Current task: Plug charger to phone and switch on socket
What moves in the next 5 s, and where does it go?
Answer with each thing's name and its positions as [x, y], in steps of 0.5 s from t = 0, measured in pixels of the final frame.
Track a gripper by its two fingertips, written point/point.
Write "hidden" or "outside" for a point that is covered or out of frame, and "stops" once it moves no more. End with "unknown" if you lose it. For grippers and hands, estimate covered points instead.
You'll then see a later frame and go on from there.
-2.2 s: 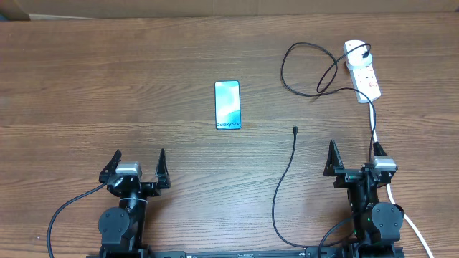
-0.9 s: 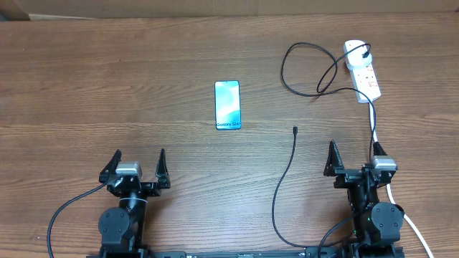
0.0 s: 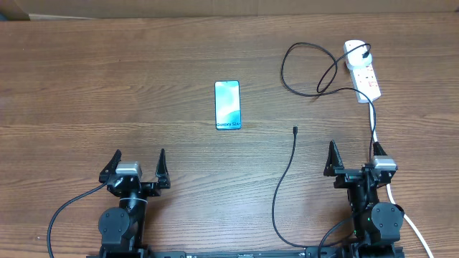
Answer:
robot's left gripper: [122, 152]/[160, 151] [122, 152]/[160, 151] [122, 152]/[160, 151] [129, 150]/[166, 151] [120, 141]/[155, 163] [109, 112]/[155, 121] [143, 83]/[186, 72] [195, 85]/[234, 79] [208, 93]/[242, 88] [210, 102]/[243, 102] [211, 100]/[243, 99]

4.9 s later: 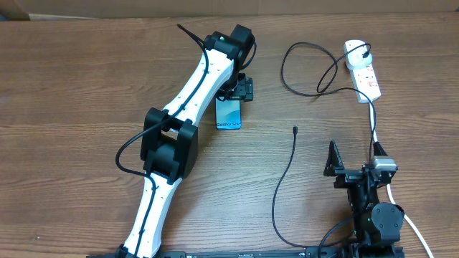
Galaxy phone with blue screen: [227, 105] [227, 105] [227, 105] [227, 105] [227, 105] [227, 105] [227, 105] [227, 105] [231, 105] [238, 106] [245, 106]
robot's left gripper: [211, 100]/[243, 100] [209, 103]/[241, 102] [212, 107]/[243, 105] [212, 108]/[242, 107] [212, 109]/[241, 108] [215, 108]/[239, 107] [216, 107]/[238, 106] [216, 107]/[238, 106] [217, 107]/[238, 106] [225, 110]/[245, 106] [235, 112]/[254, 106]

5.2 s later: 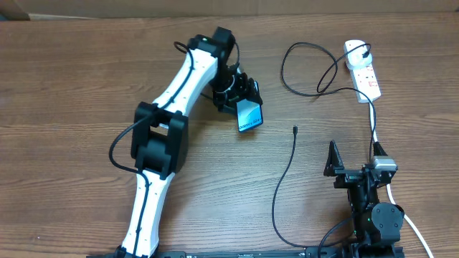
Galaxy phone with blue screen: [247, 107] [244, 83] [237, 66] [224, 60] stops
robot's left gripper: [240, 110]/[258, 102] [245, 88]/[253, 68] [235, 74]/[237, 49] [224, 70]/[225, 44] stops
robot's right gripper: [334, 143]/[373, 143] [334, 143]/[373, 143] [334, 143]/[373, 143] [334, 143]/[373, 143] [327, 143]/[364, 139] [321, 178]/[329, 147] [340, 147]/[375, 129] [296, 96]/[319, 93] [252, 93]/[288, 92] [244, 75]/[283, 79] [293, 70]/[329, 84]

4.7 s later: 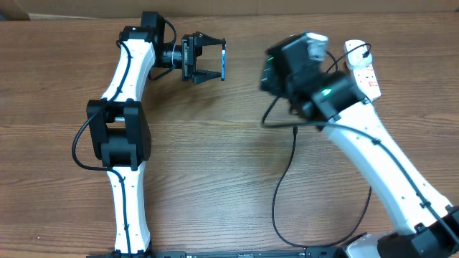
Galaxy phone with blue screen: [223, 59] [223, 59] [224, 60] [237, 68] hidden hidden hidden hidden hidden hidden hidden
robot's left gripper: [224, 70]/[224, 44] [224, 70]/[224, 44] [224, 71]/[225, 45] [234, 77]/[237, 52] [235, 78]/[239, 53] [236, 80]/[241, 55] [239, 83]/[245, 58] stops
robot's right gripper: [279, 72]/[317, 83] [286, 72]/[322, 85] [240, 76]/[274, 74] [221, 82]/[256, 79] [223, 79]/[253, 79] [230, 70]/[255, 73] [232, 70]/[254, 74] [234, 76]/[254, 79] [236, 76]/[252, 79] stops

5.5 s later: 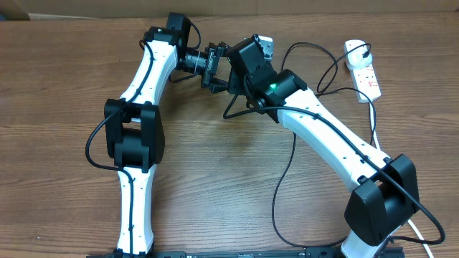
Galaxy phone with blue screen: hidden hidden hidden hidden hidden hidden [266, 59] [249, 48] [238, 35] [227, 28] [219, 26]
robot's left gripper: [240, 83]/[246, 58] [241, 84]/[248, 59] [241, 84]/[248, 59] [241, 84]/[248, 59] [240, 85]/[249, 53] [231, 68]/[239, 40] [200, 39]/[218, 24] [187, 71]/[222, 62] [197, 59]/[218, 21] [212, 44]/[226, 2] [216, 35]/[225, 3]
robot's right gripper: [240, 76]/[249, 77] [242, 76]/[248, 77] [243, 77]/[247, 78] [246, 77]/[247, 78] [247, 78]/[247, 78] [261, 73]/[261, 73] [278, 59]/[278, 59] [263, 51]/[263, 51] [260, 31]/[260, 31] [237, 30]/[237, 30] [231, 34]/[231, 34]

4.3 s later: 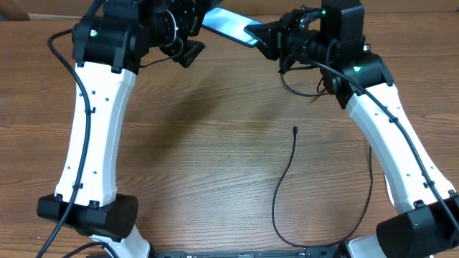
Galaxy phone with blue screen: [232, 27] [219, 28] [219, 24] [217, 25] [218, 27] [217, 27] [219, 24] [218, 22] [208, 28] [200, 45] [204, 68]
robot's left gripper: [205, 43]/[220, 1] [216, 39]/[226, 4] [213, 34]/[221, 3] [213, 30]/[218, 6] [213, 28]/[217, 9] [213, 28]/[217, 8] [214, 24]/[216, 15] [215, 21]/[215, 20] [205, 19]/[205, 19] [156, 52]/[157, 52] [209, 71]/[209, 71]
robot's right gripper: [246, 34]/[246, 34] [231, 35]/[231, 35] [231, 30]/[231, 30] [229, 33]/[229, 33] [230, 34]/[230, 34] [228, 34]/[228, 34] [229, 32]/[229, 32] [228, 29]/[228, 36] [222, 23]/[227, 63] [262, 64]/[285, 93] [298, 101]/[332, 119]

